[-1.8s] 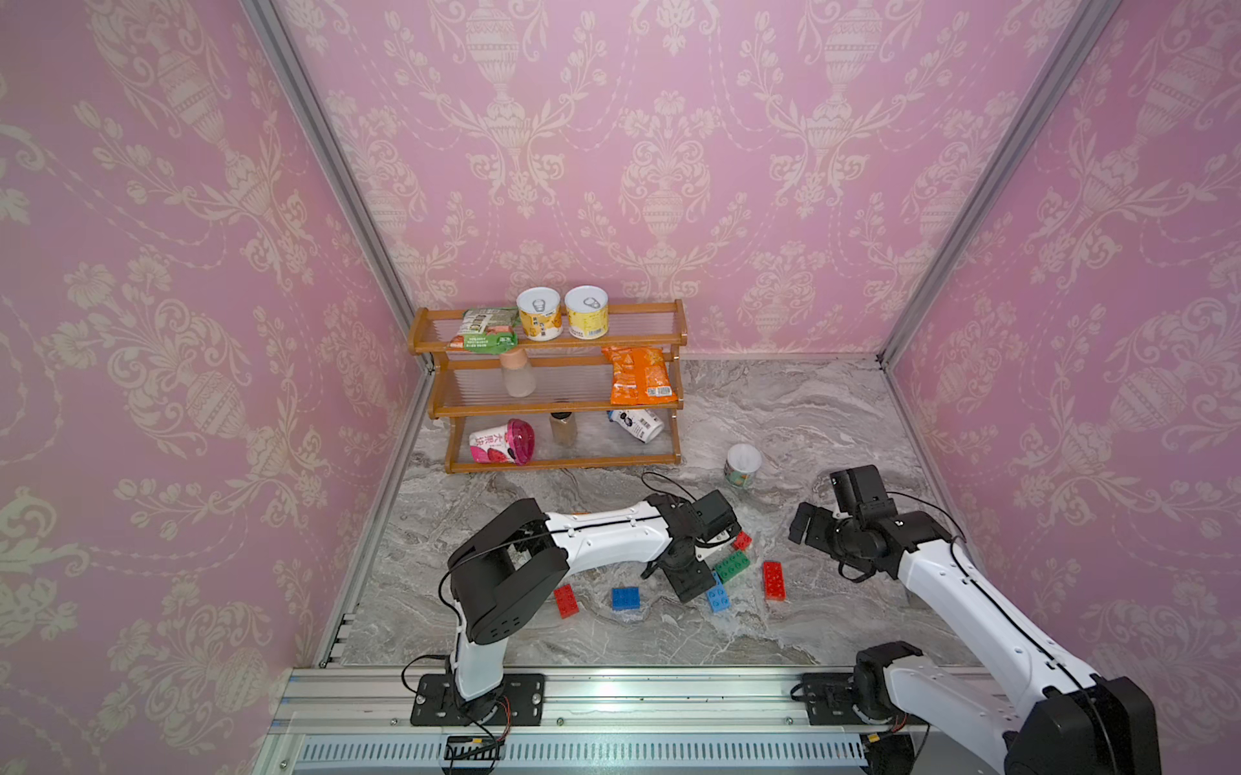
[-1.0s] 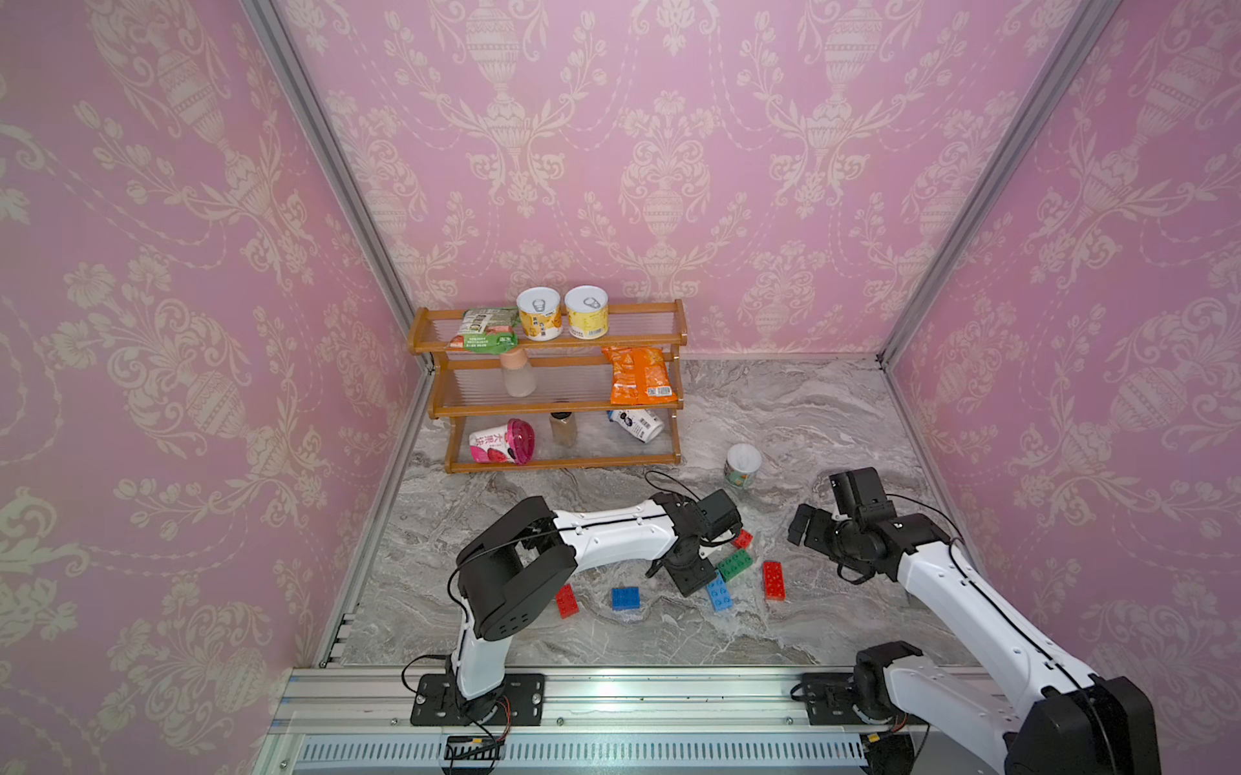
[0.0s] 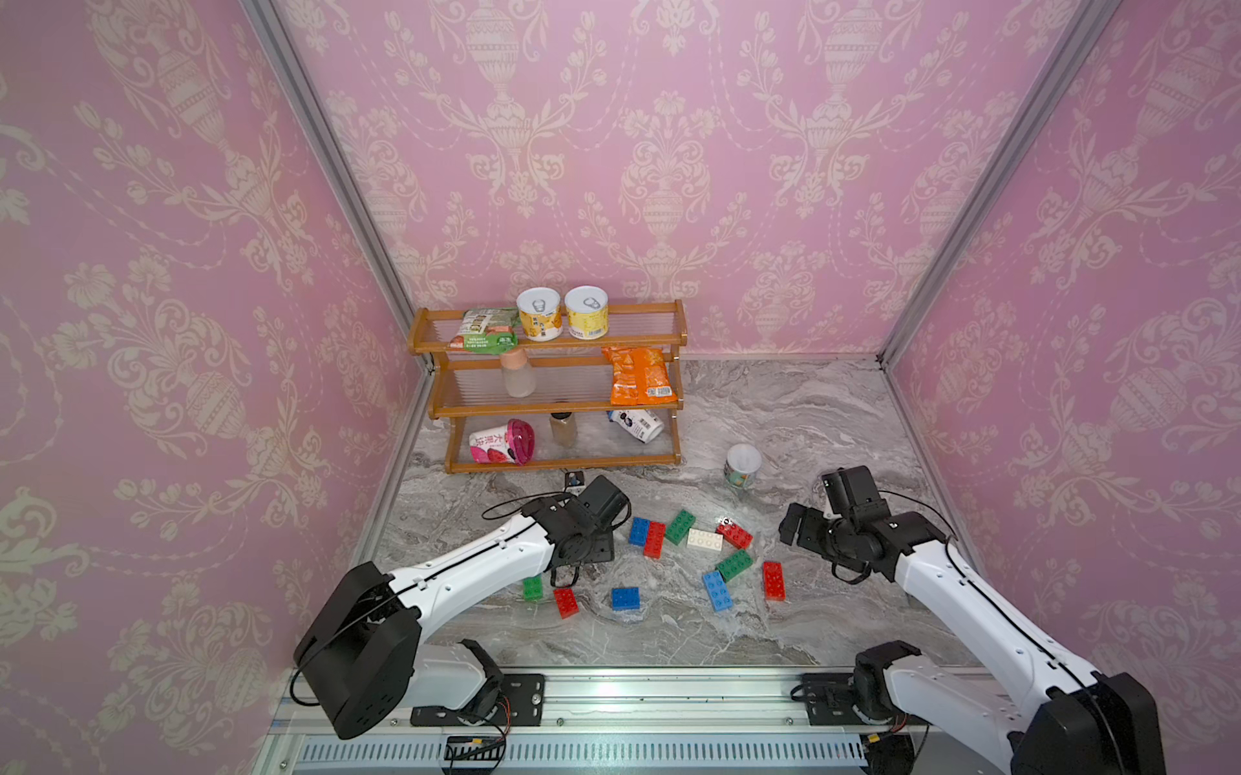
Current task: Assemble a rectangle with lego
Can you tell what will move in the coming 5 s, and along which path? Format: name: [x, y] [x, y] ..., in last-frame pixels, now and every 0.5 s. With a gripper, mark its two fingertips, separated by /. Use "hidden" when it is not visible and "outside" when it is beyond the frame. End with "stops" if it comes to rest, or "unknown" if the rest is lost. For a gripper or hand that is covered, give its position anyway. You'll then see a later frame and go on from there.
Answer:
robot's left gripper: [568, 547]/[602, 543] [567, 553]/[601, 551] [569, 550]/[603, 549] [570, 549]/[604, 549] [571, 549]/[605, 548] [571, 549]/[605, 549] [572, 550]/[605, 549] [573, 548]/[606, 545] [571, 547]/[607, 544] [561, 549]/[610, 544] [632, 511]/[679, 528]

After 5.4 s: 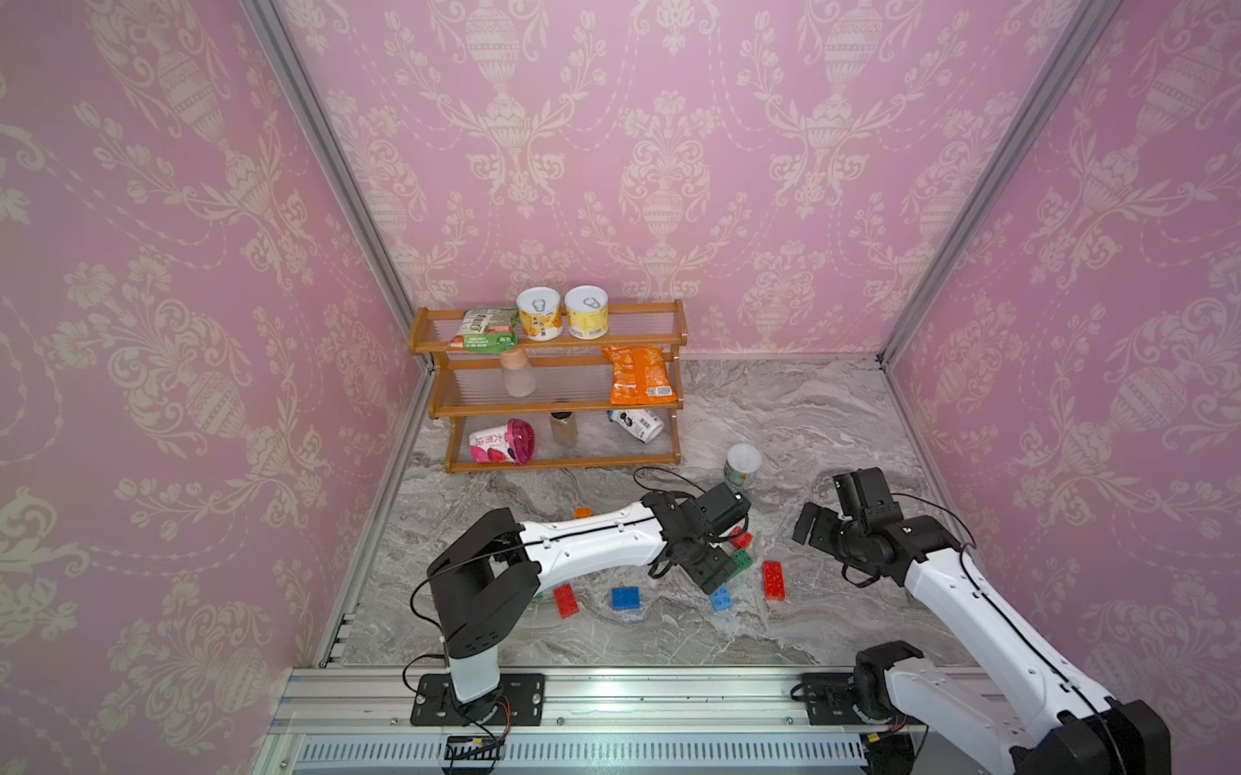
robot's left gripper: [688, 539]/[720, 574] [702, 564]/[726, 604] [706, 566]/[728, 602] [701, 569]/[723, 607] [703, 570]/[723, 601] [660, 518]/[690, 535] [591, 499]/[624, 501] [571, 507]/[603, 507] [574, 512]/[606, 511] stops
robot's right gripper: [796, 526]/[845, 548] [799, 528]/[848, 551] [800, 531]/[849, 554] [800, 534]/[848, 557] [800, 534]/[848, 557] [798, 533]/[846, 557] [762, 534]/[811, 546] [753, 528]/[802, 539] stops

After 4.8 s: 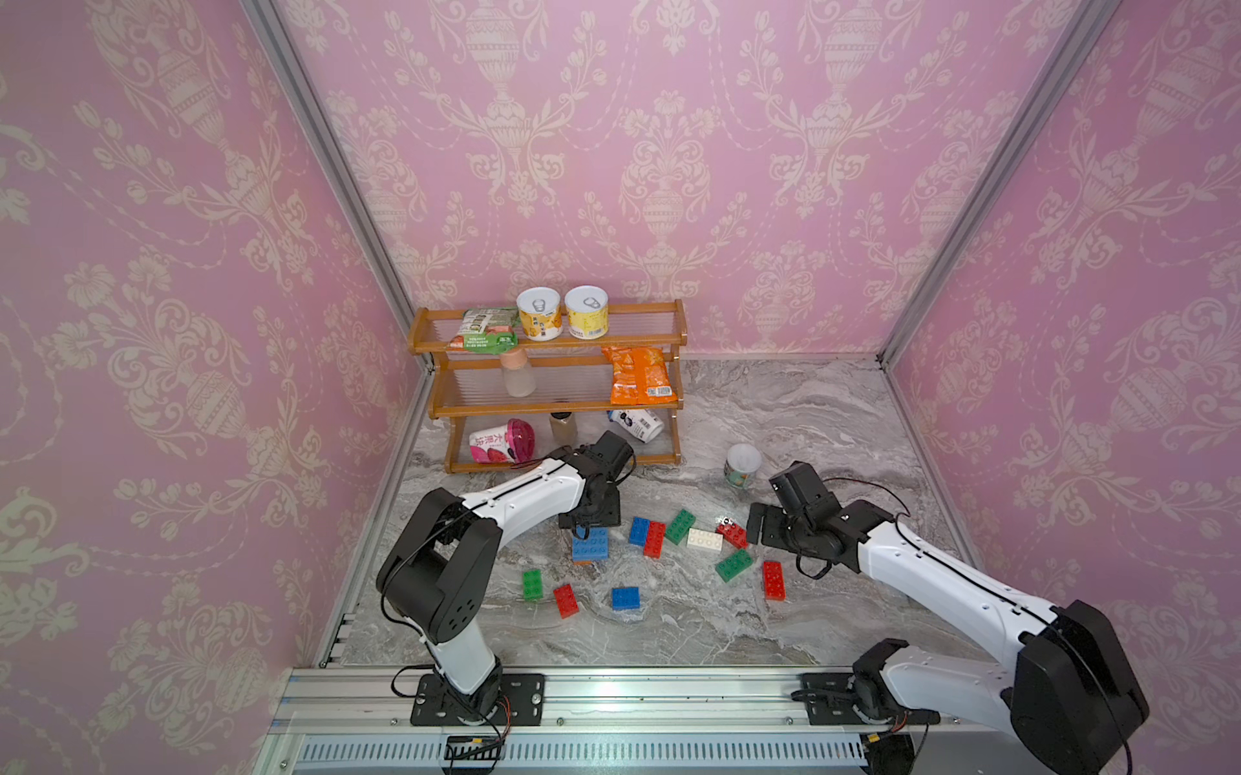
robot's left gripper: [575, 519]/[607, 518] [575, 520]/[607, 518] [575, 521]/[607, 519] [574, 523]/[607, 520] [574, 525]/[607, 523] [574, 527]/[606, 524] [575, 525]/[607, 523] [563, 530]/[611, 527] [561, 540]/[599, 536] [561, 538]/[594, 536] [553, 529]/[587, 527]

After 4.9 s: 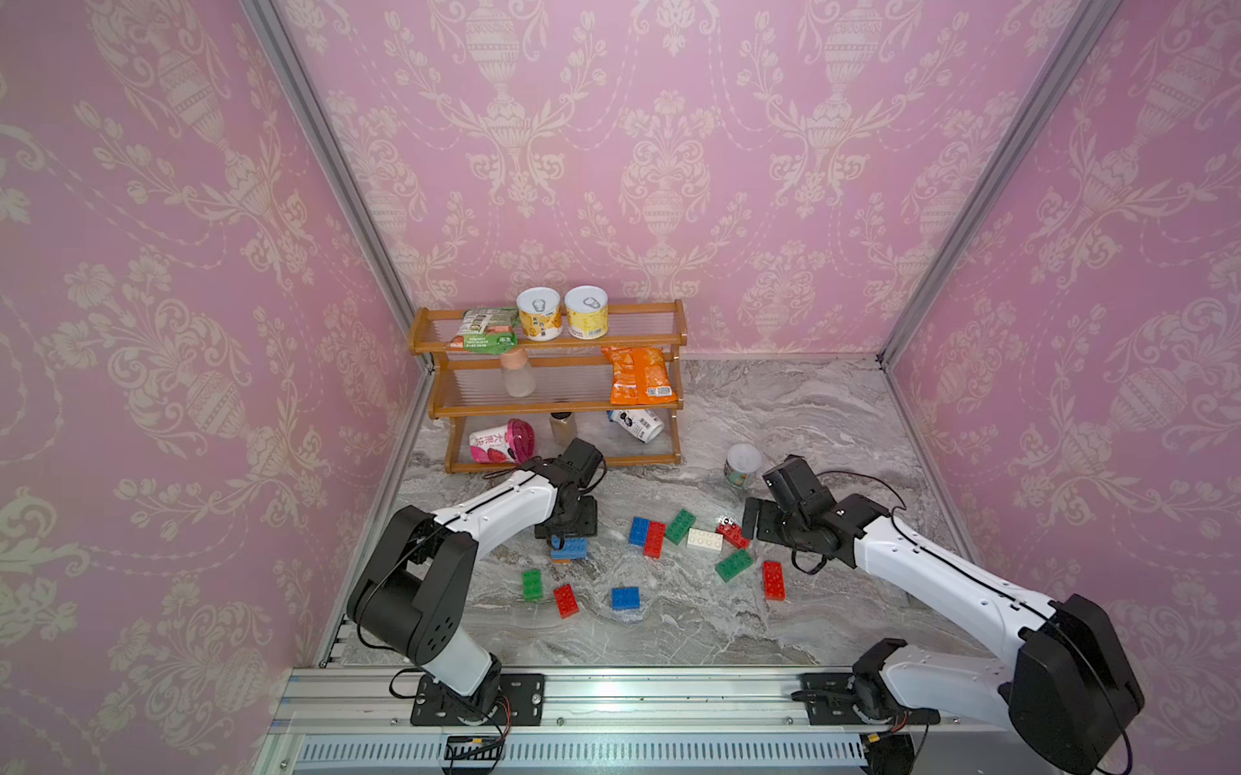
robot's left gripper: [555, 530]/[587, 528] [545, 518]/[594, 512] [606, 507]/[642, 510] [618, 522]/[647, 526] [623, 527]/[644, 529] [621, 533]/[638, 534] [615, 529]/[643, 528] [603, 521]/[634, 528] [621, 557]/[648, 581] [612, 579]/[637, 609] [612, 595]/[623, 607]
robot's right gripper: [744, 519]/[793, 529] [742, 519]/[791, 529] [764, 506]/[814, 521] [773, 512]/[823, 529] stops

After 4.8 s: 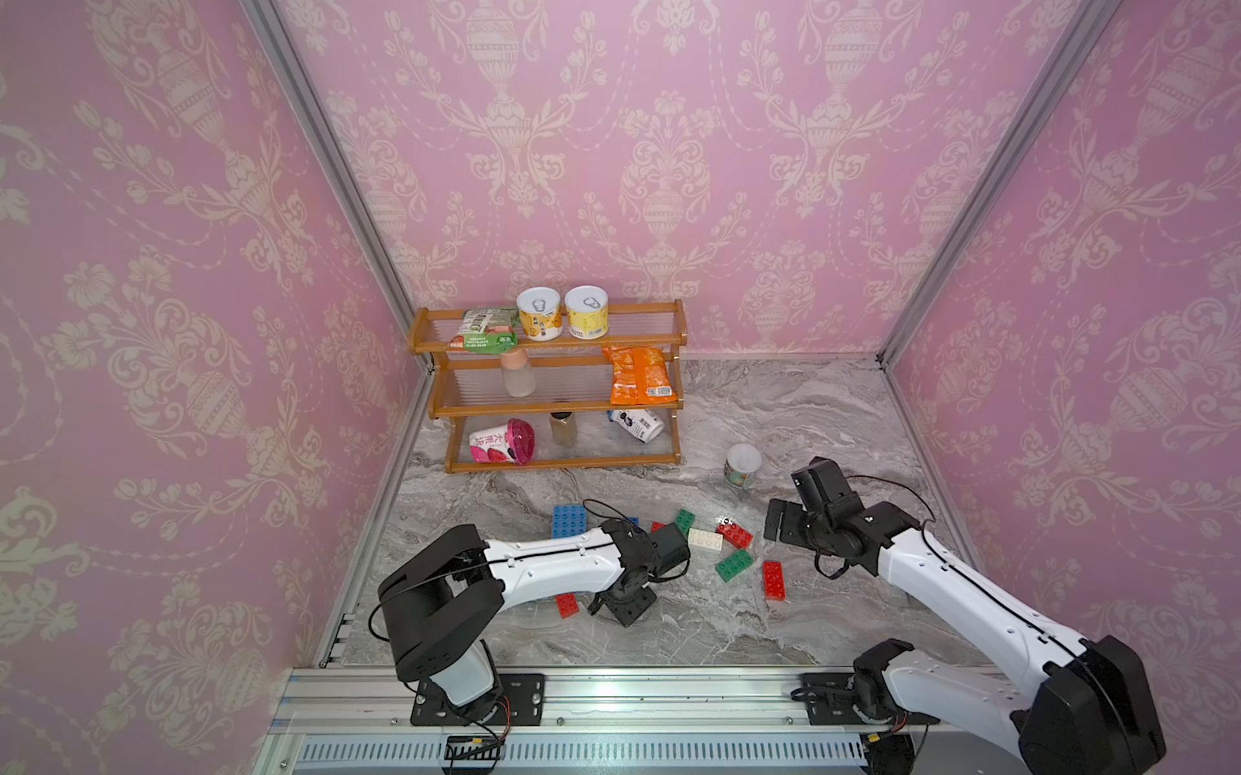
robot's left gripper: [611, 589]/[629, 611] [608, 582]/[622, 592] [615, 567]/[632, 569] [616, 568]/[632, 569] [618, 566]/[634, 566] stops

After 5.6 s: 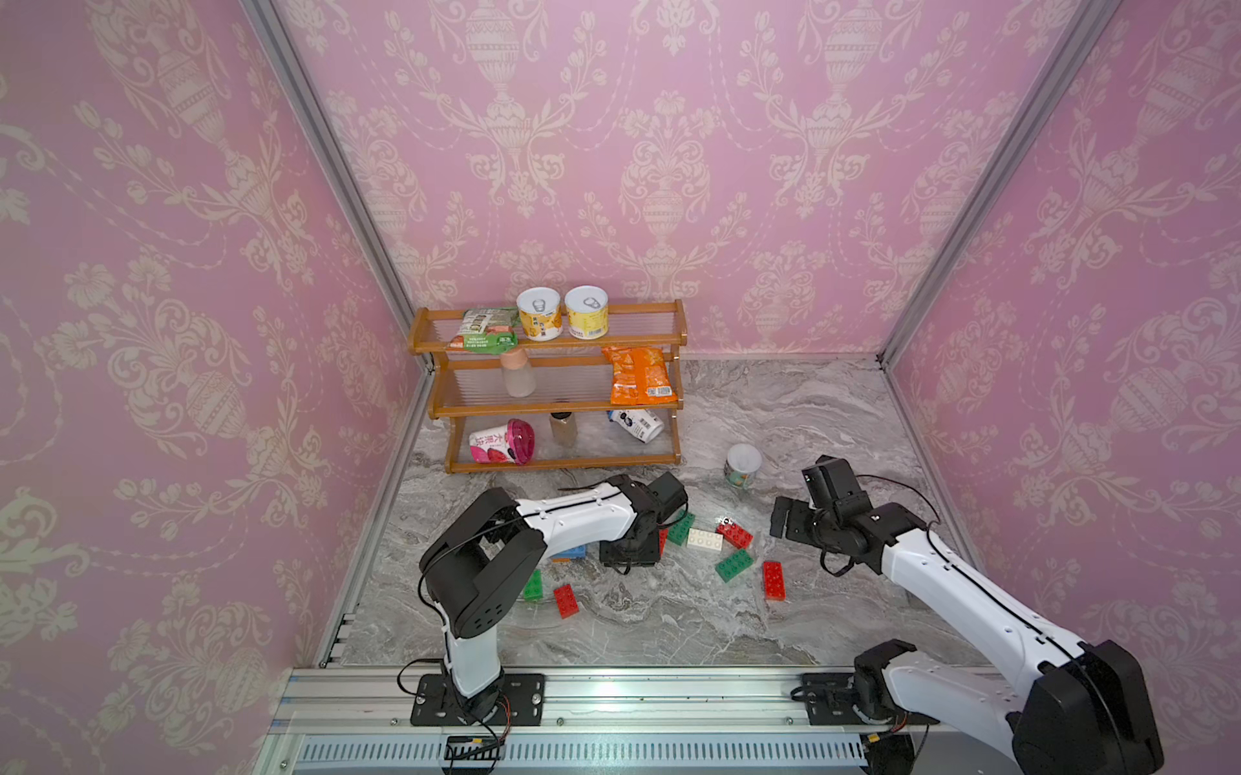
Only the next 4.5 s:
robot's left gripper: [616, 560]/[639, 560] [608, 560]/[642, 560] [605, 520]/[657, 519] [511, 509]/[565, 489] [468, 515]/[518, 484] stops
robot's right gripper: [772, 517]/[822, 529] [772, 517]/[822, 529] [766, 520]/[817, 528] [711, 526]/[761, 526] [687, 528]/[737, 530] [681, 540]/[728, 542] stops

